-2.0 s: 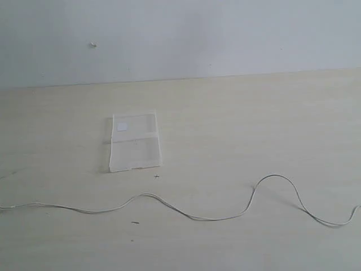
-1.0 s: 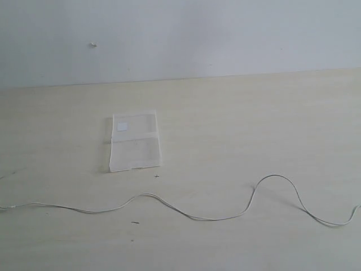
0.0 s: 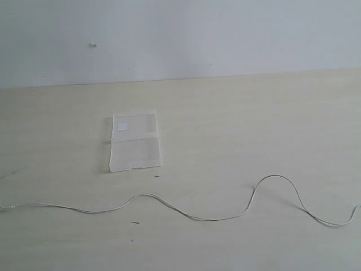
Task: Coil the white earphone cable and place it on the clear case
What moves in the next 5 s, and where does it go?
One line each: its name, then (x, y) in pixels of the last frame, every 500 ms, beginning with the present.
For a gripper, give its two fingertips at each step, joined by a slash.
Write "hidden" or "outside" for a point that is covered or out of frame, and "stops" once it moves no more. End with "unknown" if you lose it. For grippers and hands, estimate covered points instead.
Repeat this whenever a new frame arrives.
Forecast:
white earphone cable: (180, 210) (180, 210) (180, 210) (180, 210) (180, 210) (180, 210) (180, 210) (180, 210) (170, 195) (153, 169) (136, 143)
robot's right gripper: outside (303, 52)/(303, 52) (194, 142)/(196, 140) (146, 189)/(157, 175) (150, 211)/(163, 195) (154, 212)/(166, 196) (161, 211)/(170, 198) (167, 214)/(174, 202) (173, 213)/(173, 212) (160, 175)/(161, 175) (148, 72)/(149, 71)

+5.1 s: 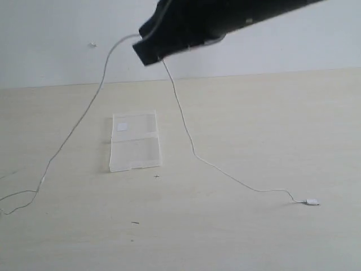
white earphone cable: (133, 138) (109, 135) (96, 133) (127, 135) (124, 134) (120, 137) (116, 133) (113, 130) (122, 125) (128, 133) (125, 137)
robot's right gripper: (142, 31)/(142, 31) outside outside stops

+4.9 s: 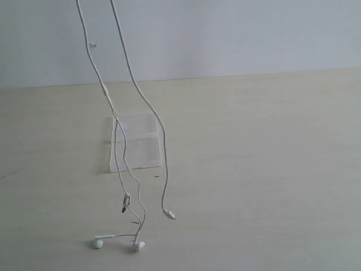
white earphone cable: (125, 137) (123, 138) (117, 138) (112, 138) (106, 139) (102, 140) (105, 141) (103, 141) (108, 140) (112, 141) (112, 139)

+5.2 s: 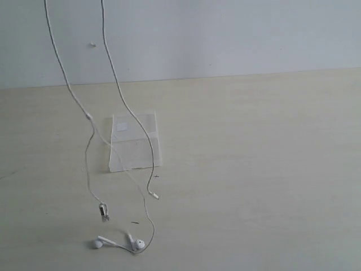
white earphone cable: (111, 138) (115, 137) (113, 137) (114, 137) (110, 181) (121, 211) (125, 223) stops
robot's right gripper: outside outside outside outside outside outside (140, 25)/(140, 24) (128, 197)/(139, 182) (101, 268)/(114, 246) outside outside/(105, 259)

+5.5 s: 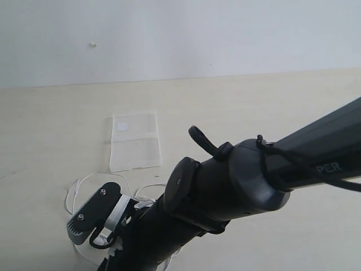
white earphone cable: (125, 223) (123, 210) (121, 197) (120, 164) (129, 123) (128, 113) (106, 125) (74, 161) (51, 176) (56, 187) (47, 192)
robot's right gripper: outside outside (81, 176)/(82, 175) outside outside stops

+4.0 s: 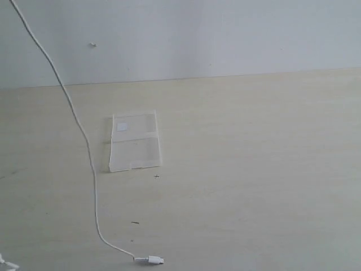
white earphone cable: (51, 175) (55, 187) (48, 192) (45, 190) (47, 198) (42, 215) (45, 210) (54, 185) (57, 164) (31, 166) (71, 161)

